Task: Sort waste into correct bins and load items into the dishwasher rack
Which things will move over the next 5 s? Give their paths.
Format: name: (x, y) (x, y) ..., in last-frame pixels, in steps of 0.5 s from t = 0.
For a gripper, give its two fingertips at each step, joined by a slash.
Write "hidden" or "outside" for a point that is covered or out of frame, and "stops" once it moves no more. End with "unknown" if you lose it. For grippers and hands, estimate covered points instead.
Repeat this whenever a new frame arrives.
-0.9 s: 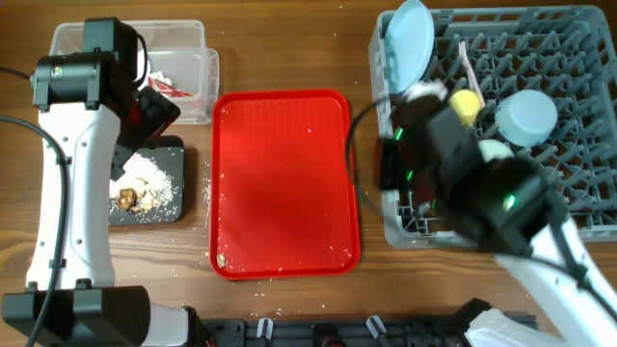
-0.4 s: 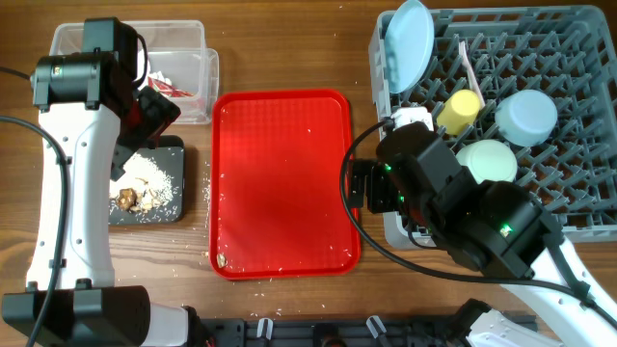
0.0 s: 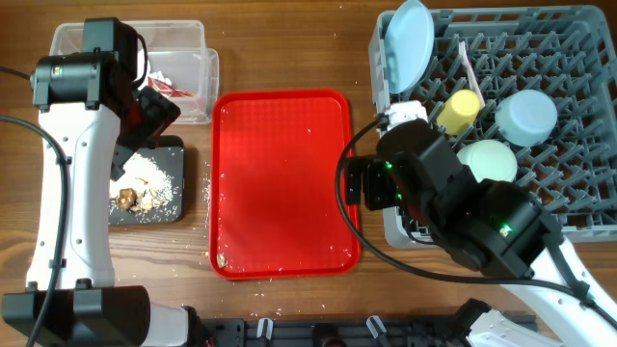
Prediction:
robot's right gripper: (344, 163)/(401, 153) (328, 160)/(375, 133) (367, 190)/(411, 162) (387, 196)/(431, 169) (411, 186)/(459, 169) (446, 176)/(495, 175) (449, 175)/(499, 175) (449, 175)/(499, 175) (451, 176)/(504, 175) stops

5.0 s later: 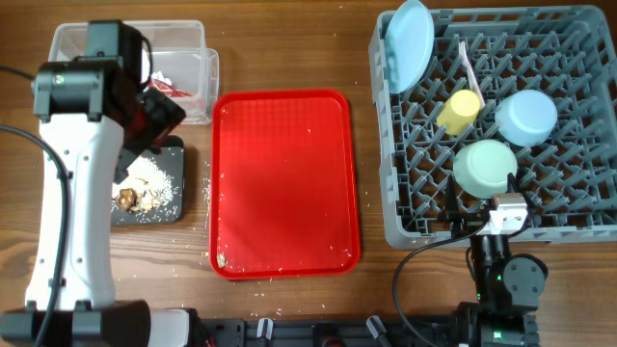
robot's left gripper: (127, 165)/(168, 124) (162, 179)/(206, 151) (161, 213)/(201, 191) (140, 200)/(187, 186) (150, 176)/(200, 175) (159, 180)/(206, 179) (164, 186)/(209, 183) stops

